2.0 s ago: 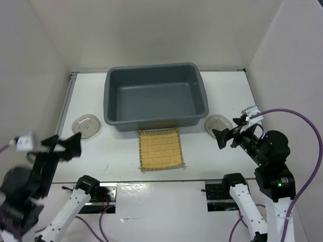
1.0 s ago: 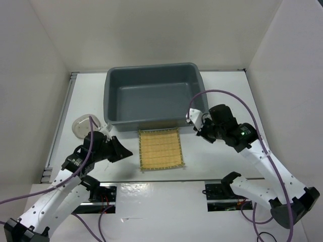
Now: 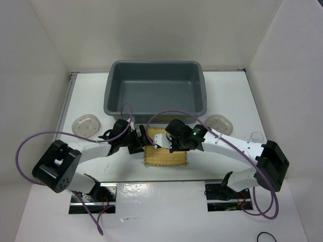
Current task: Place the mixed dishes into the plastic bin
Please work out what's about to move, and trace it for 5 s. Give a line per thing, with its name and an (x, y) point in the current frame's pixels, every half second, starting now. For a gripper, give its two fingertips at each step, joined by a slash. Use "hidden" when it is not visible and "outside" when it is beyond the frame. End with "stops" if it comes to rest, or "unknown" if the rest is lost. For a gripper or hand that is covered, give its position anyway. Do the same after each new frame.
square woven bamboo mat: (166, 147) (167, 146) (169, 147) (169, 146) (169, 147) (166, 151) (162, 142) (166, 88) (170, 85) (172, 92) (174, 95)
robot's left gripper: (143, 150)/(154, 144) (141, 152)/(152, 147) (145, 153)/(155, 148) (154, 152)/(160, 149) (155, 154)/(155, 154) (152, 162)/(152, 162) (146, 152)/(146, 152) (152, 98)/(152, 98) (159, 93)/(159, 93) (159, 98)/(162, 96) (152, 107)/(163, 101)
robot's right gripper: (180, 144)/(180, 144) (182, 155)/(182, 155) (183, 160)/(183, 160) (182, 159)/(182, 159) (178, 159)/(178, 159) (182, 141)/(182, 141) (219, 133)/(234, 124) (225, 131)/(244, 127) (227, 130)/(247, 127) stops

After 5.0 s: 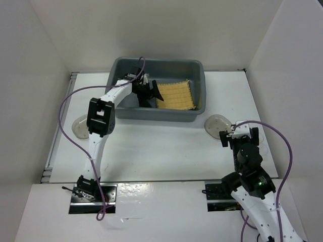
smoky transparent plate: (219, 127) (219, 127) (219, 127) (219, 127) (218, 127) (215, 130) (222, 102) (226, 73) (181, 80) (167, 95) (168, 99)
robot's left gripper: (152, 107)/(162, 100) (146, 87)/(161, 84) (127, 115)/(143, 112) (114, 131)/(131, 130) (115, 131)/(131, 130) (115, 131)/(132, 130) (115, 130)/(132, 130) stops
robot's right gripper: (228, 130)/(248, 128) (226, 126)/(246, 119) (234, 122)/(250, 118) (224, 131)/(236, 128) (224, 128)/(232, 126) (225, 127)/(225, 127) (239, 108)/(239, 108) (244, 68)/(244, 68) (191, 69)/(191, 69) (175, 87)/(175, 87) (176, 92)/(181, 87)

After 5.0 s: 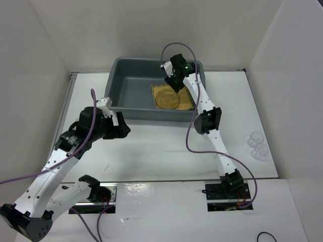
smoky transparent plate: hidden (86, 127) (86, 127) (86, 127) (86, 127) (86, 126) (85, 125) (83, 119) (93, 82) (137, 58) (167, 76)
robot's left gripper: (113, 130)/(129, 129) (89, 128)/(105, 118) (69, 136)/(76, 120) (75, 149)/(78, 132) (76, 149)/(80, 133) (76, 147)/(84, 133) (78, 138)/(80, 135) (75, 128)/(75, 128) (77, 100)/(77, 100) (132, 64)/(132, 64) (153, 83)/(153, 83)
robot's right gripper: (176, 92)/(181, 87) (201, 79)/(214, 69) (219, 146)/(235, 134) (226, 137)/(246, 130) (221, 128)/(240, 122) stops

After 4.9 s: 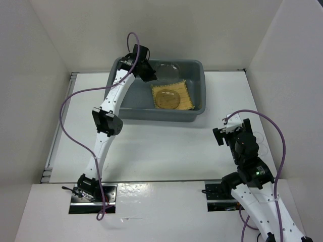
smoky transparent plate: (167, 73) (167, 86) (168, 96) stops
clear plastic cup: (255, 139) (255, 139) (255, 139) (255, 139) (255, 139) (255, 139) (255, 139) (254, 139) hidden hidden (144, 105)
robot's left gripper: (155, 78)/(155, 78) (152, 91)/(152, 91) (156, 100)/(157, 99) (147, 95)/(157, 89) (112, 90)/(131, 84) (91, 126)/(111, 126) (87, 125)/(107, 126) (83, 127)/(103, 128) (83, 127)/(103, 128) (79, 129)/(99, 129) (76, 130)/(96, 131)
robot's right gripper: (221, 129)/(240, 123) (221, 129)/(240, 123) (221, 129)/(241, 123) (221, 129)/(241, 123) (223, 128)/(242, 123) (245, 125)/(264, 120) (242, 136)/(258, 132) (246, 139)/(247, 139) (218, 67)/(218, 67) (132, 93)/(132, 93) (139, 97)/(139, 97)

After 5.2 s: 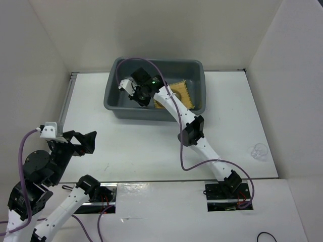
clear plastic cup: (259, 151) (259, 151) (259, 151) (259, 151) (259, 151) (259, 151) (259, 151) (259, 151) hidden hidden (255, 146)
robot's right gripper: (141, 105)/(141, 105) (142, 108)/(142, 108) (134, 105)/(134, 105) (144, 107)/(144, 107) (144, 110)/(144, 108) (138, 100)/(142, 89) (192, 71)/(208, 59) (240, 131)/(256, 125) (257, 147)/(271, 147) (253, 151)/(265, 150) (260, 146)/(260, 146)

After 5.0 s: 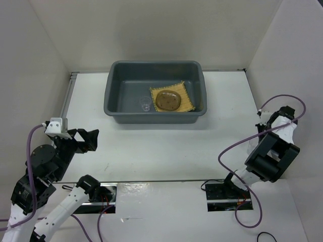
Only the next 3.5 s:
clear plastic cup: (255, 146) (212, 79) (156, 90) (130, 101) (129, 105) stops
robot's right gripper: (260, 146)/(260, 146) (213, 69)/(214, 69) (144, 81)/(144, 80) (130, 96)/(130, 96) (132, 104)/(132, 104) (130, 102)/(134, 94) (144, 56)/(164, 43) (219, 101)/(240, 89)

